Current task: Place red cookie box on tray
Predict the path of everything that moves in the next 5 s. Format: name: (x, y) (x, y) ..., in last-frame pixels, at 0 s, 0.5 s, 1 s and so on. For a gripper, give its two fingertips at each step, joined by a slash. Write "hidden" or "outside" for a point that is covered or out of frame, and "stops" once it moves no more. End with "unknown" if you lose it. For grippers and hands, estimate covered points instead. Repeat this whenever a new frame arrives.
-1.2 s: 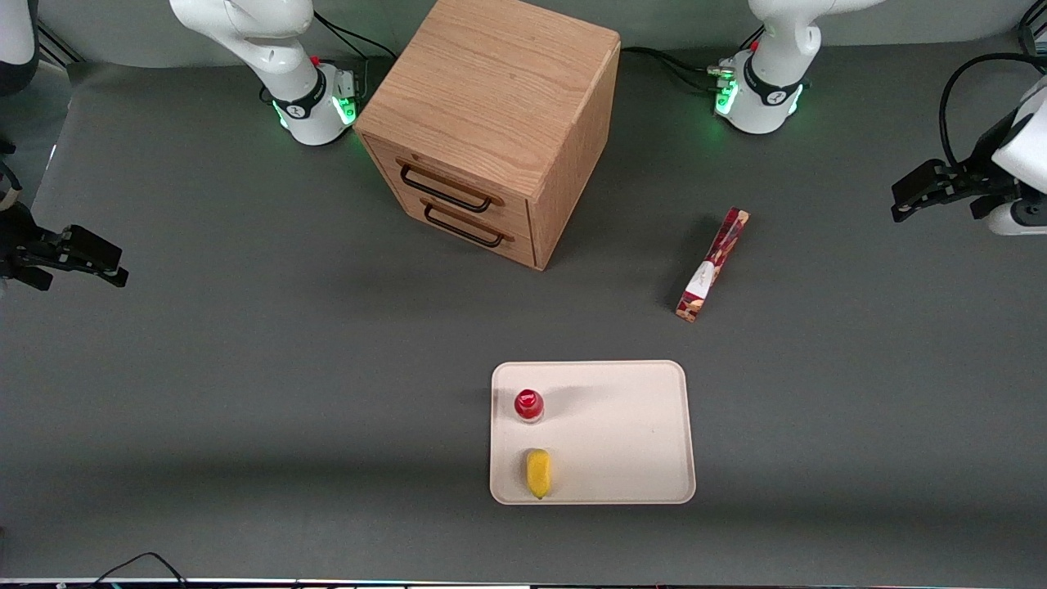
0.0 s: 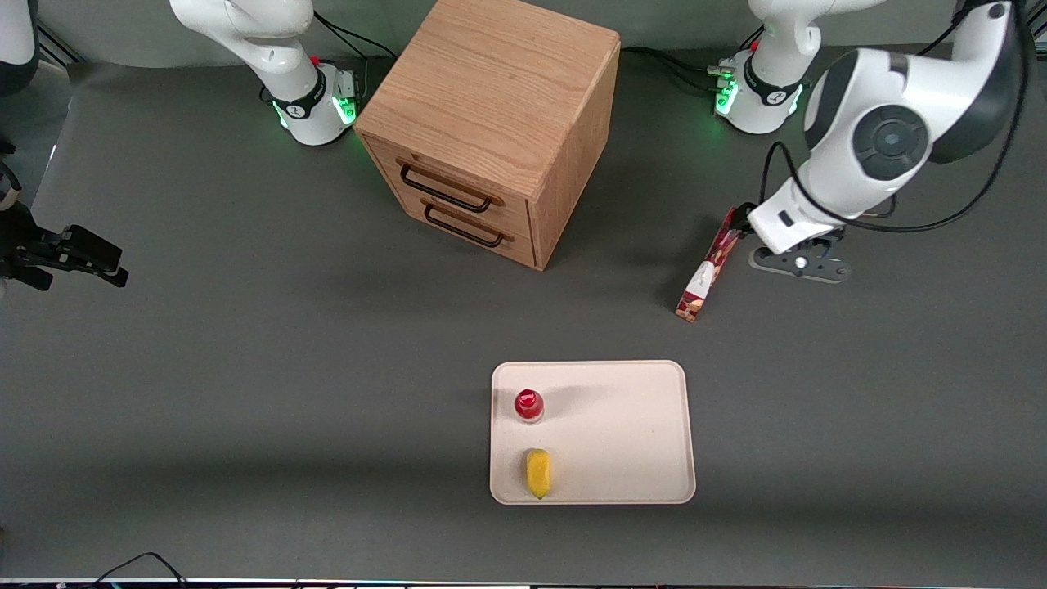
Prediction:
red cookie box: (713, 265) (713, 265) (713, 265) (713, 266) (714, 270) (727, 282) (748, 297) (709, 377) (689, 408) (680, 417) (672, 424)
gripper: (742, 234)/(797, 244) (705, 247)/(752, 257) (690, 251)/(732, 263) (693, 255)/(720, 263) (709, 262)/(711, 262) (730, 267)/(733, 268) (747, 289)/(750, 289) (704, 378)/(707, 378) (676, 422)/(678, 422) (673, 424)/(675, 424) (658, 428)/(678, 428)

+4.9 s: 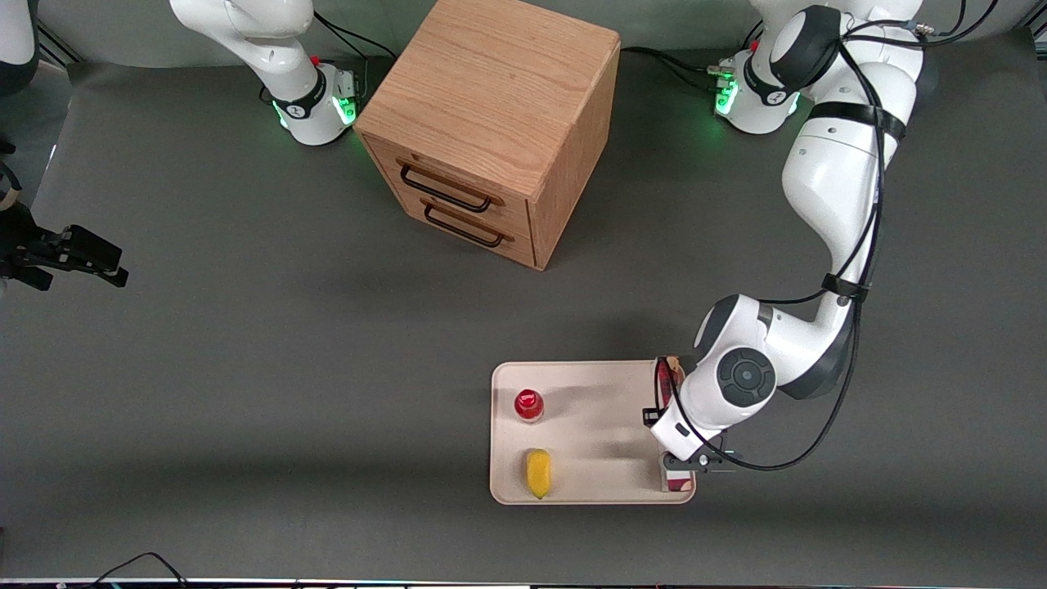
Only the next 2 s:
gripper: (663, 425)/(677, 425) (660, 438)/(709, 437) (737, 381)/(796, 373) (859, 258)/(931, 251) (870, 214)/(941, 208)

